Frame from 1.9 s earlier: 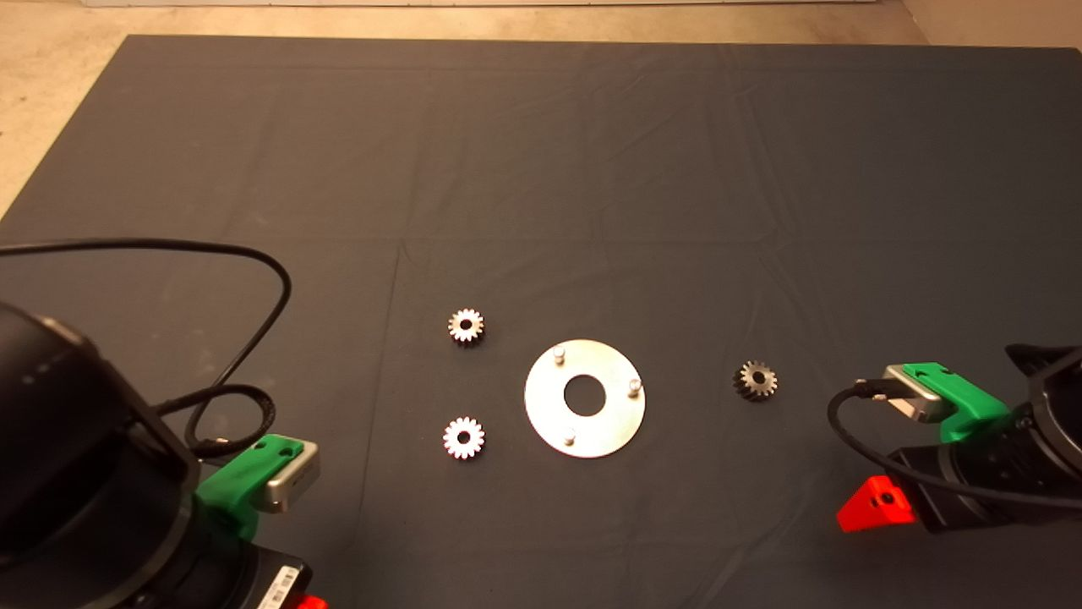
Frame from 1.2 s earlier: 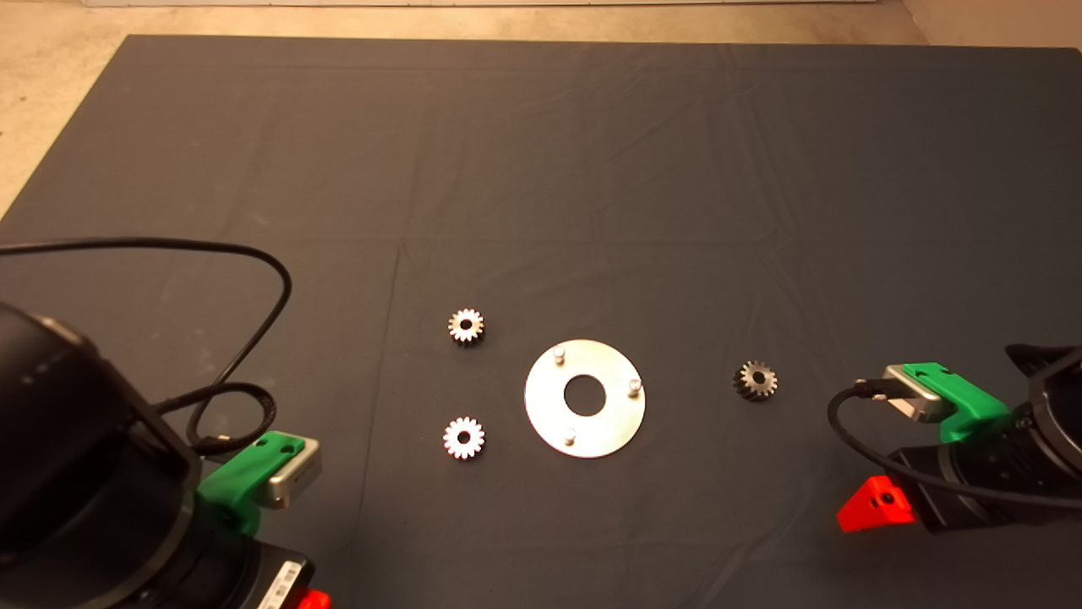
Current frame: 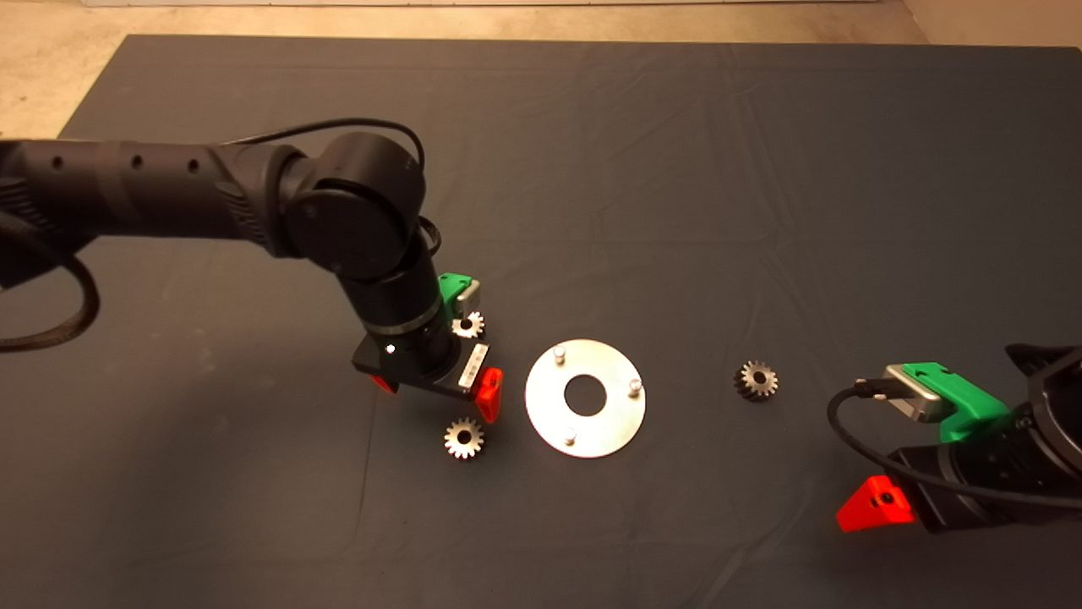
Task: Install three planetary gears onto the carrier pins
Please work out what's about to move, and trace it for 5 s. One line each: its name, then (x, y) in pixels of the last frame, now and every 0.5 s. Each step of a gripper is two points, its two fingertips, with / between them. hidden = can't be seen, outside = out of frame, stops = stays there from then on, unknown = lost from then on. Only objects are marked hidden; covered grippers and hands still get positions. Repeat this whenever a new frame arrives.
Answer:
robot's left gripper: (403, 397)/(487, 416) (434, 367)/(510, 384) (434, 343)/(507, 358) (432, 330)/(501, 344) (438, 323)/(501, 335) (446, 325)/(503, 338) (452, 334)/(503, 347) (453, 335)/(499, 346) (456, 336)/(496, 345) stops

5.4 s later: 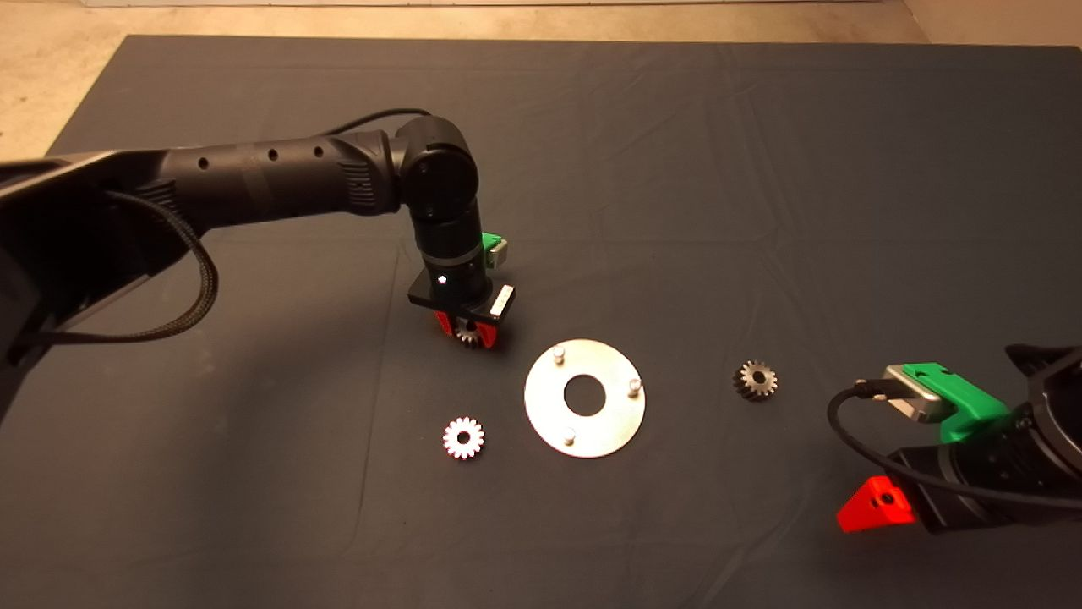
small silver gear: (468, 328) (491, 329) (513, 330) (533, 334) (543, 343) (544, 350) (548, 356) stops
robot's left gripper: (462, 337)/(486, 343) (462, 338)/(486, 345) (494, 325)/(520, 333) (528, 336)/(555, 345) (531, 339)/(559, 346) (534, 352)/(562, 358) (536, 360)/(564, 366) stops

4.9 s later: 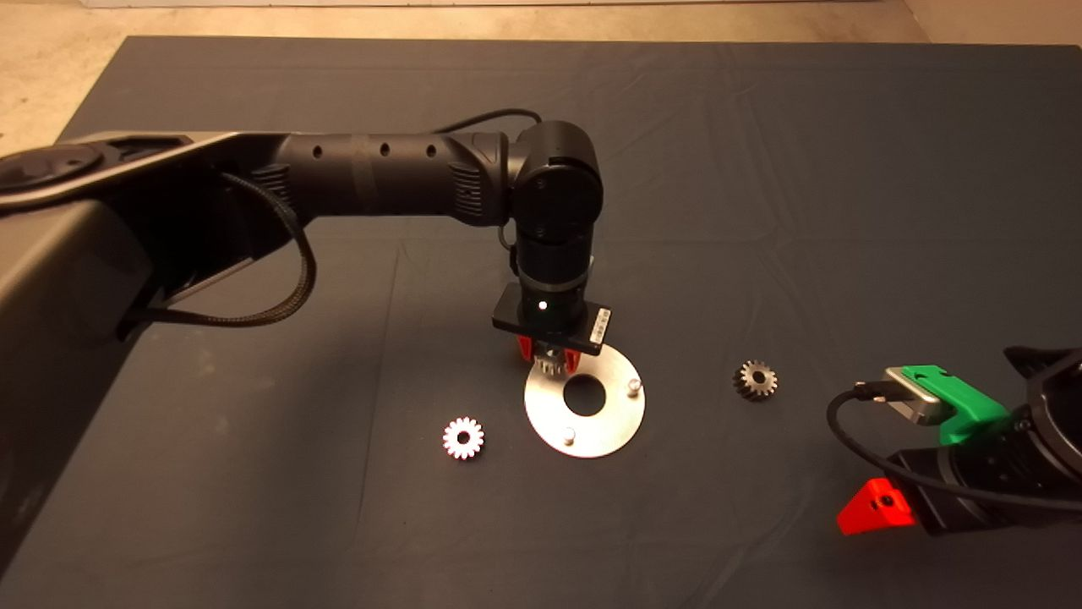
robot's left gripper: (540, 361)/(568, 367) (547, 358)/(574, 364) (547, 354)/(574, 360) (546, 354)/(578, 361) (536, 349)/(579, 361) (397, 371)/(457, 375) (404, 413)/(475, 417) (403, 427)/(486, 432) (408, 449)/(490, 453) (430, 432)/(509, 432) (432, 445)/(510, 442)

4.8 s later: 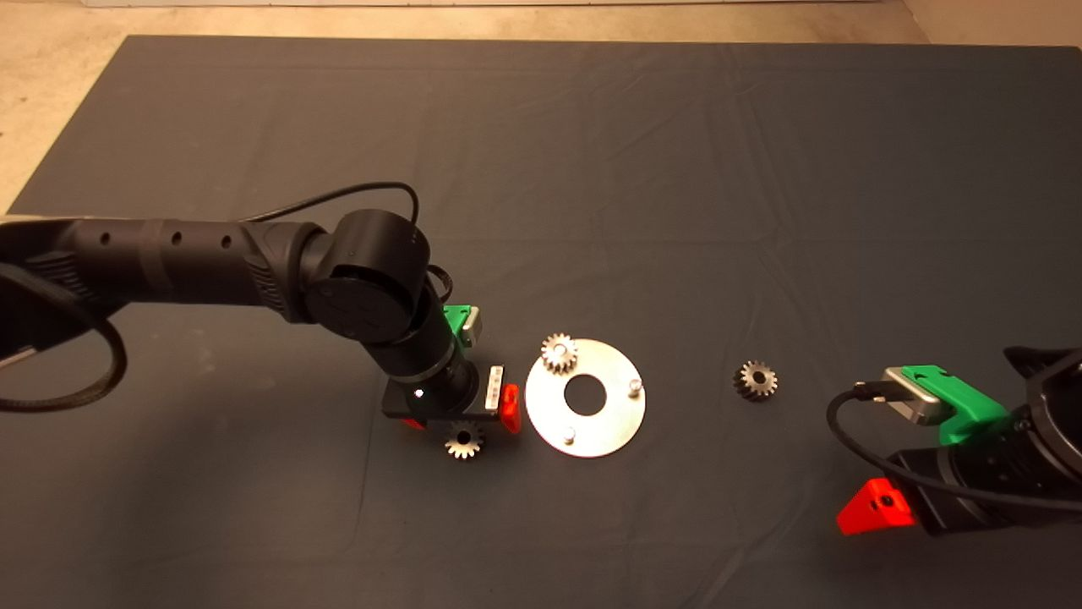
small silver gear: (463, 438) (463, 438) (463, 438) (463, 438) (463, 438) (463, 438) (463, 438) (463, 438) (462, 438) (468, 439) (488, 441)
robot's left gripper: (431, 428)/(509, 426) (434, 452)/(510, 450) (438, 441)/(510, 439) (437, 440)/(501, 439) (434, 440)/(491, 439) (438, 446)/(490, 446) (444, 446)/(487, 446) (448, 446)/(483, 446) (451, 446)/(481, 446) (451, 446)/(479, 446) (442, 453)/(470, 454)

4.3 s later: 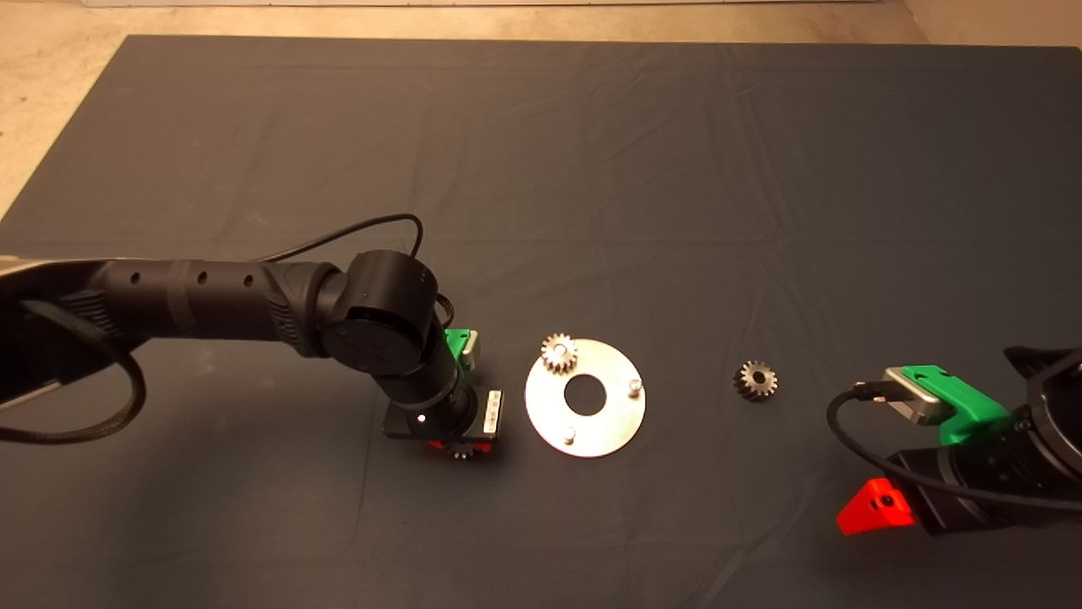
small silver gear: (462, 438) (481, 440) (501, 443) (521, 445) (549, 449) (573, 444) (575, 434) (575, 430) (575, 430) (570, 430) (562, 431)
robot's left gripper: (451, 446)/(480, 446) (445, 448)/(472, 449) (467, 436)/(495, 439) (511, 449)/(540, 455) (544, 456)/(574, 465) (563, 445)/(592, 456) (565, 434)/(593, 444) (565, 431)/(593, 439) (564, 429)/(593, 438) (562, 430)/(591, 438) (552, 428)/(580, 436)

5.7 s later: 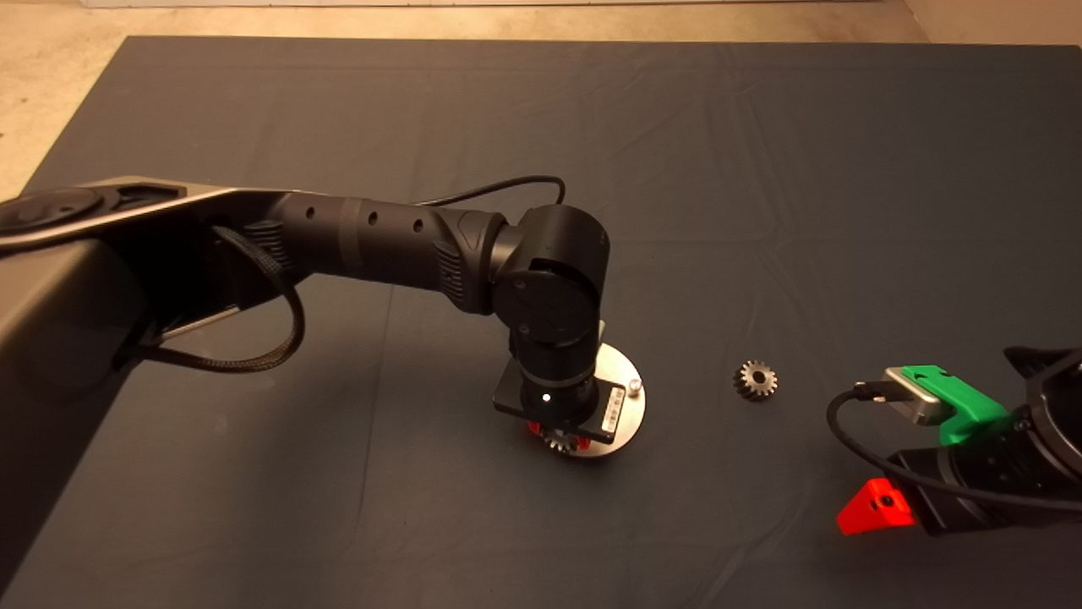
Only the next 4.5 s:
robot's left gripper: (550, 437)/(579, 444) (554, 440)/(582, 447) (558, 437)/(586, 445) (558, 435)/(586, 442) (558, 433)/(586, 441) (558, 434)/(586, 442) (557, 436)/(592, 446) (532, 417)/(579, 431) (378, 480)/(442, 497) (221, 559)/(310, 565)
robot's right gripper: (852, 528)/(955, 523) (852, 528)/(955, 523) (852, 528)/(955, 523) (852, 528)/(955, 523) (852, 528)/(955, 523) (852, 528)/(955, 523) (852, 528)/(955, 523) (852, 528)/(955, 523) (833, 464)/(915, 444) (765, 414)/(822, 380)

